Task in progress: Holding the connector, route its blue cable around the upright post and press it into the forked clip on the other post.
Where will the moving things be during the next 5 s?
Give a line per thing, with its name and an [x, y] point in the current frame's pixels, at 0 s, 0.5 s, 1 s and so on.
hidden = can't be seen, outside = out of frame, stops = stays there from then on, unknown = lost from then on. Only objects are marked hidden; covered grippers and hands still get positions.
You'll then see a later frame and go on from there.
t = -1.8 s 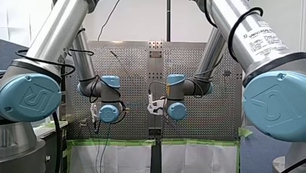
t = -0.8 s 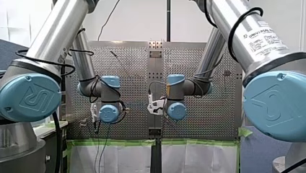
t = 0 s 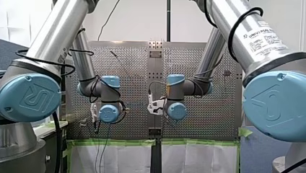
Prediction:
blue cable with connector: [110, 133] [110, 133] [110, 133] [109, 134] [109, 135] [109, 136] [108, 131] [107, 124] [106, 117] [105, 112] [104, 106]
robot's left gripper: [120, 106] [120, 106] [120, 107] [120, 107] [120, 107] [120, 108] [119, 98] [113, 88] [110, 75] [105, 60] [104, 45]
robot's right gripper: [164, 102] [164, 102] [164, 102] [164, 102] [169, 110] [171, 125] [168, 111] [163, 92] [158, 72] [155, 66] [152, 61]

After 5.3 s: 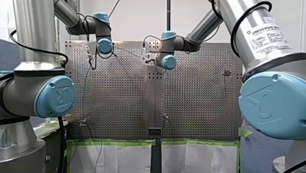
blue cable with connector: [103, 103] [102, 102] [102, 101] [101, 102] [102, 104] [102, 106] [103, 107] [104, 108] [105, 110] [105, 111] [107, 112]
robot's left gripper: [105, 45] [104, 44] [100, 45] [99, 50] [99, 57] [101, 63] [103, 66] stops
robot's right gripper: [151, 58] [151, 53] [151, 50] [149, 52] [150, 55] [151, 63] [148, 77] [146, 82] [146, 95] [147, 110] [151, 122]

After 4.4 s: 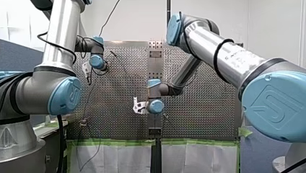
blue cable with connector: [105, 111] [106, 112] [108, 113] [110, 113] [112, 114] [113, 114] [113, 113] [114, 110] [115, 108] [116, 106] [116, 105]
robot's right gripper: [146, 107] [151, 119] [156, 132] [165, 151] [174, 171] [178, 166] [178, 157] [181, 149] [186, 139] [184, 125] [185, 120]

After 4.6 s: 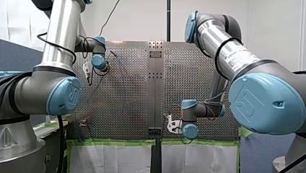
robot's left gripper: [104, 68] [105, 69] [105, 69] [104, 71] [98, 72] [94, 68] [95, 48] [96, 27] [102, 35] [103, 44] [106, 48]

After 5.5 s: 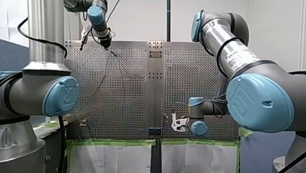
robot's left gripper: [107, 46] [107, 47] [107, 47] [111, 48] [116, 49] [119, 50] [118, 55] [119, 57] [118, 55] [121, 53] [127, 55]

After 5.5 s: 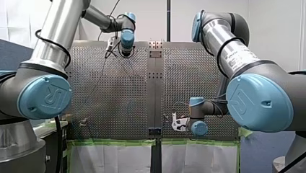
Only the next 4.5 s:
robot's left gripper: [127, 54] [127, 66] [126, 74] [128, 85] [127, 92] [126, 103] [127, 114] [129, 122] [131, 133] [138, 132]

